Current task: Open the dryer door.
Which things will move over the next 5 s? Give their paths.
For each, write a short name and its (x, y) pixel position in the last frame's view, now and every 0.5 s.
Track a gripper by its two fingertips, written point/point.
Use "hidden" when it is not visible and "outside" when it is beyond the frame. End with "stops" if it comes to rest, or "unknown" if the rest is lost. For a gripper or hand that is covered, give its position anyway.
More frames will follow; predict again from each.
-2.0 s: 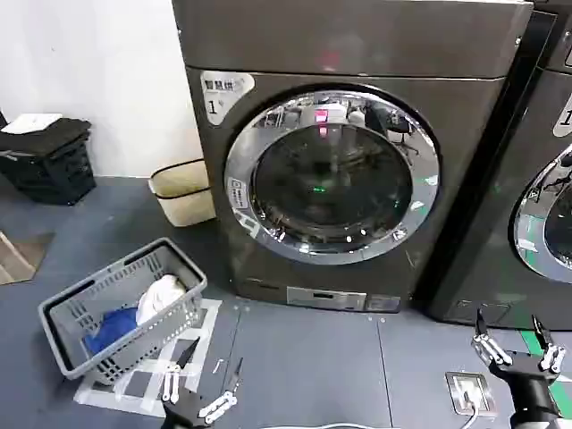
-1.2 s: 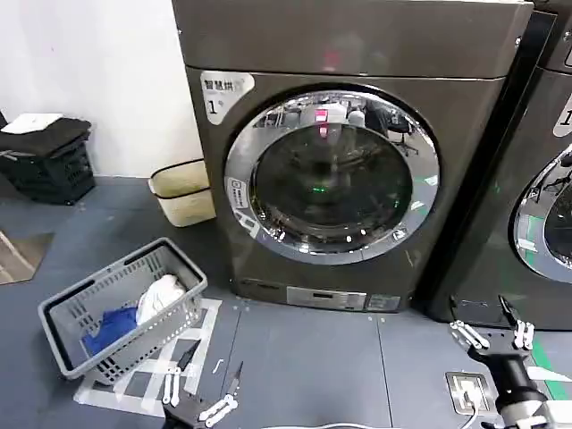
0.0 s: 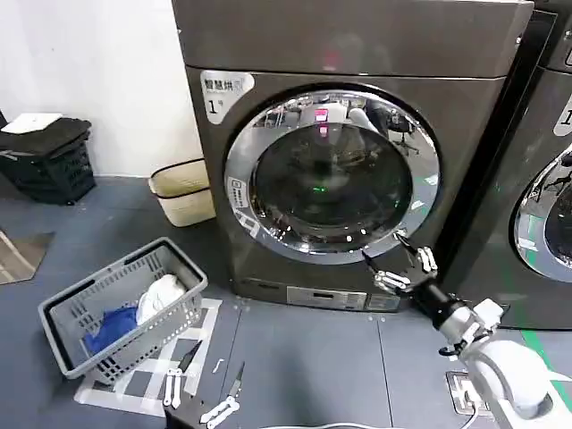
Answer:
robot's right gripper: (351, 254)/(380, 235) (324, 238)/(351, 218) (303, 225)/(328, 205) (283, 218)/(307, 197) (262, 216)/(286, 194) (247, 218)/(270, 196) (240, 218)/(263, 197) (230, 217)/(252, 196) (219, 215)/(241, 194) (215, 213)/(236, 192) (208, 228)/(227, 204)

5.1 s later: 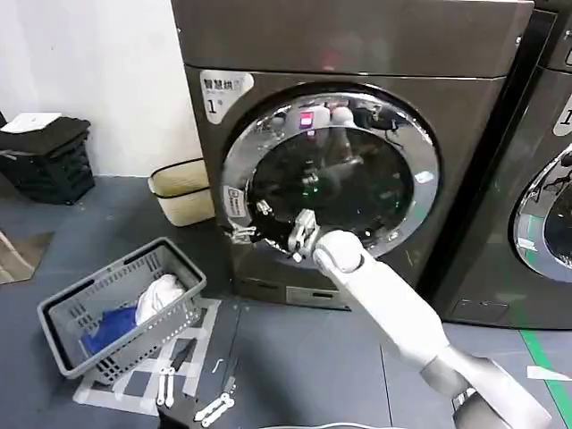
round chrome and glass dryer door: (330, 181) (327, 189) (328, 199) (333, 211) (339, 222) (345, 231) (352, 240) (369, 253) (403, 269) (481, 283) (523, 282)
robot's left gripper: (198, 359)/(237, 378) (184, 348)/(223, 364) (168, 337)/(207, 351) (152, 320)/(190, 333) (150, 289)/(186, 302) (168, 264)/(199, 279) (223, 254)/(250, 275) (285, 265)/(310, 292) (333, 265)/(356, 294) (387, 265)/(411, 295) (425, 262)/(452, 294)
robot's right gripper: (206, 232)/(224, 207) (208, 256)/(222, 226) (228, 282)/(232, 247) (252, 314)/(246, 274) (282, 341)/(268, 295) (327, 339)/(314, 293) (392, 350)/(383, 300) (464, 374)/(464, 316) (570, 339)/outside outside outside

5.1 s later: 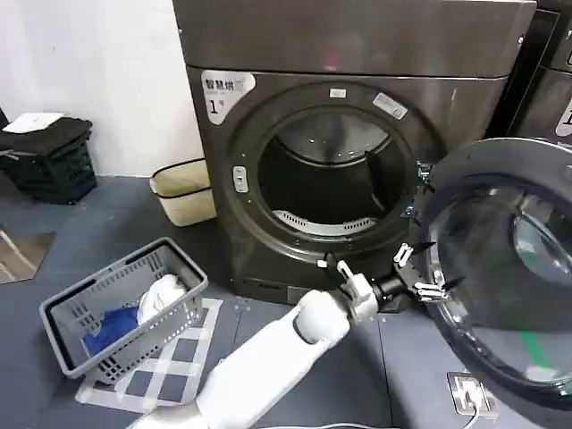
round chrome and glass dryer door: (529, 281) (534, 272) (536, 267) (536, 267) (536, 267) (536, 267) (536, 267) (538, 266) (540, 252) (539, 239) (539, 239)
robot's left gripper: (429, 260)/(456, 292) (446, 250)/(475, 280) (433, 243)/(462, 269) (429, 245)/(460, 270) (407, 268)/(439, 299) (366, 287)/(393, 319) (417, 269)/(448, 300) (488, 262)/(522, 298) (457, 253)/(485, 283) (455, 263)/(482, 293) (459, 264)/(493, 302)

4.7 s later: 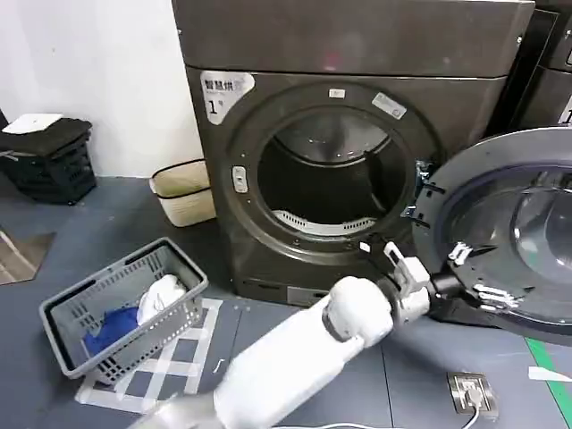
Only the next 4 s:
robot's left gripper: (475, 265)/(507, 297) (364, 273)/(391, 305) (225, 302)/(253, 317) (164, 300)/(195, 305) (141, 325)/(173, 322) (137, 308)/(167, 303) (135, 292)/(164, 285) (119, 290)/(148, 282) (110, 292)/(141, 284)

